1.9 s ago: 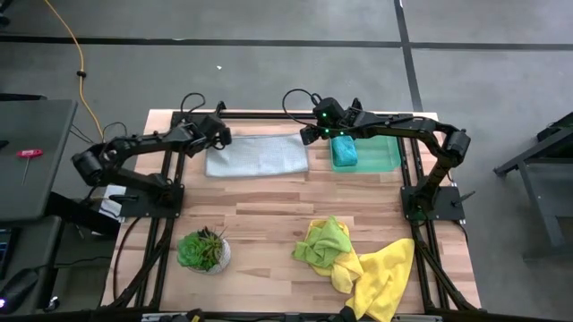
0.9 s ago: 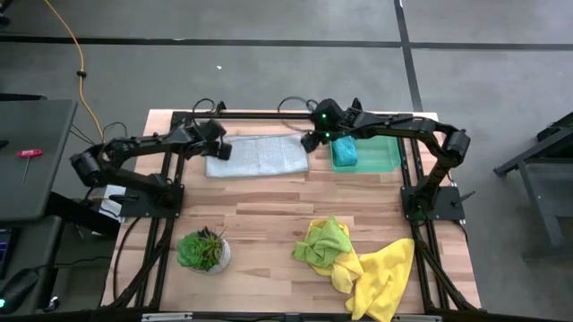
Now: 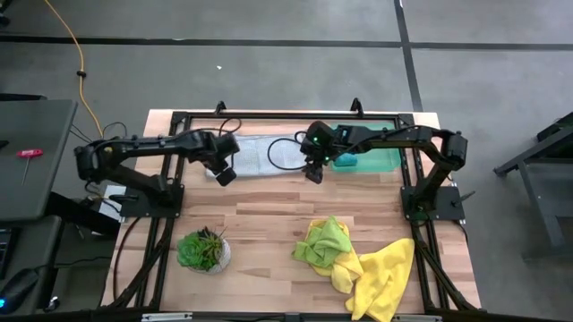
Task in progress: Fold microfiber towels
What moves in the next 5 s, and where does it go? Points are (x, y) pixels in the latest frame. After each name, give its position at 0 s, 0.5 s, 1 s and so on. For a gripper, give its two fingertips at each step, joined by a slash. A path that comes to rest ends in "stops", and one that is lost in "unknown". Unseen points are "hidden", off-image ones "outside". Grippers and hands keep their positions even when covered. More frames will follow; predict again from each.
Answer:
robot's left gripper: (218, 164)/(221, 167) (209, 170)/(210, 173) (210, 169)/(212, 178) (207, 172)/(209, 182) (206, 173)/(208, 181) (201, 177)/(203, 183) (202, 176)/(203, 182) (202, 178)/(203, 180) (208, 182)/(208, 182) (213, 175)/(213, 176) (212, 171)/(214, 180)
robot's right gripper: (303, 171)/(305, 163) (302, 170)/(304, 162) (301, 170)/(304, 161) (301, 169)/(304, 160) (301, 168)/(304, 160) (302, 167)/(305, 159) (306, 174)/(306, 164) (307, 173)/(307, 167) (312, 179)/(312, 179) stops

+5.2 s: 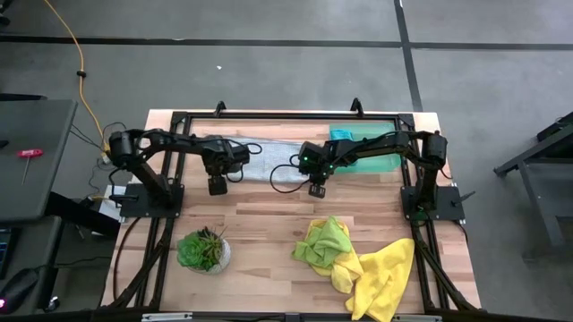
robot's left gripper: (213, 170)/(214, 181) (213, 171)/(214, 182) (207, 174)/(207, 179) (210, 165)/(211, 174) (210, 171)/(211, 181) (210, 174)/(211, 179) (210, 182)/(210, 182) (208, 179)/(208, 179) (209, 163)/(209, 163) (211, 153)/(211, 153) (212, 150)/(212, 150)
robot's right gripper: (311, 182)/(311, 182) (311, 183)/(311, 183) (312, 183)/(312, 183) (312, 183)/(312, 183) (312, 183)/(312, 183) (312, 183)/(312, 183) (314, 191)/(314, 191) (307, 181)/(307, 181) (312, 164)/(313, 164) (315, 160)/(315, 160) (314, 157)/(314, 157)

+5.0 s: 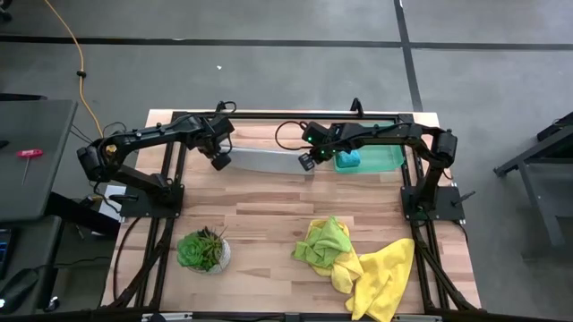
light grey microfiber towel: (263, 160) (263, 160) (263, 160) (263, 160) (263, 160) (263, 160) (264, 164) (268, 172) (273, 175) stops
robot's left gripper: (212, 150)/(212, 150) (208, 144)/(210, 147) (226, 150)/(230, 156) (247, 145)/(251, 151) (243, 150)/(246, 156) (247, 154)/(247, 154) (259, 155)/(259, 155) (254, 161)/(254, 161) (246, 160)/(246, 160) (236, 160)/(236, 160) (232, 157)/(232, 157)
robot's right gripper: (314, 157)/(314, 157) (314, 153)/(318, 151) (300, 168)/(305, 159) (304, 169)/(310, 161) (302, 162)/(309, 156) (306, 160)/(306, 160) (308, 170)/(308, 170) (309, 200)/(309, 200) (326, 195)/(326, 195) (322, 201)/(324, 201) (312, 202)/(324, 206)

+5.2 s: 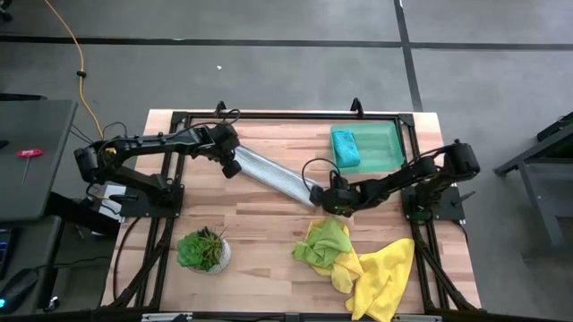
light grey microfiber towel: (273, 175) (273, 175) (273, 175) (287, 177) (297, 178) (294, 176) (290, 175) (287, 175) stops
robot's left gripper: (232, 157)/(232, 157) (232, 157)/(232, 157) (233, 158)/(233, 158) (241, 148)/(241, 148) (253, 143)/(253, 143) (267, 145)/(267, 145) (251, 154)/(251, 154) (254, 167)/(254, 167) stops
robot's right gripper: (310, 198)/(322, 204) (311, 193)/(323, 200) (310, 190)/(320, 197) (319, 193)/(319, 193) (349, 191)/(349, 191) (323, 183)/(323, 183) (303, 171)/(303, 171) (291, 169)/(291, 169) (283, 169)/(283, 169) (283, 170)/(283, 171) (271, 151)/(276, 155)

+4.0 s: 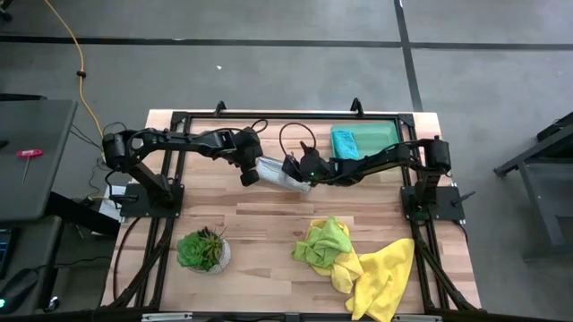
robot's left gripper: (255, 166)/(255, 166) (255, 166)/(255, 166) (256, 166)/(256, 166) (262, 157)/(262, 157) (266, 161)/(270, 165) (264, 165)/(271, 168) (267, 171)/(274, 174) (272, 170)/(274, 171) (271, 159)/(271, 159) (264, 165)/(264, 166) (257, 171)/(259, 172)
robot's right gripper: (283, 169)/(283, 169) (283, 170)/(283, 171) (271, 151)/(276, 155) (280, 149)/(287, 149) (312, 150)/(322, 145) (315, 150)/(325, 145) stops

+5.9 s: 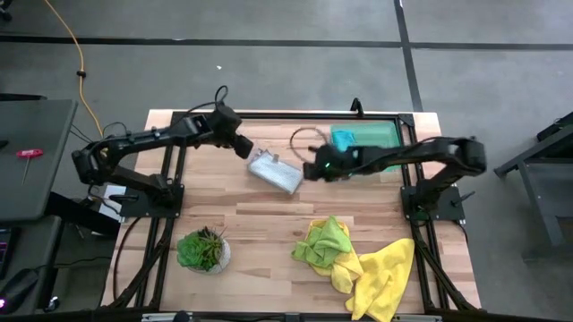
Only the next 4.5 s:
light grey microfiber towel: (276, 172) (276, 172) (276, 171) (283, 169) (319, 164) (344, 152) (353, 149) (362, 146) (369, 143) (368, 141)
robot's left gripper: (241, 139)/(247, 143) (243, 140)/(249, 144) (243, 139)/(250, 144) (248, 125)/(254, 130) (242, 112)/(248, 116) (244, 116)/(250, 119) (247, 120)/(253, 124) stops
robot's right gripper: (306, 175)/(317, 176) (289, 180)/(299, 185) (290, 179)/(298, 184) (297, 176)/(297, 176) (336, 158)/(336, 158) (365, 142)/(365, 142) (382, 143)/(382, 143) (377, 135)/(377, 135) (370, 128)/(370, 128) (368, 128)/(368, 128)

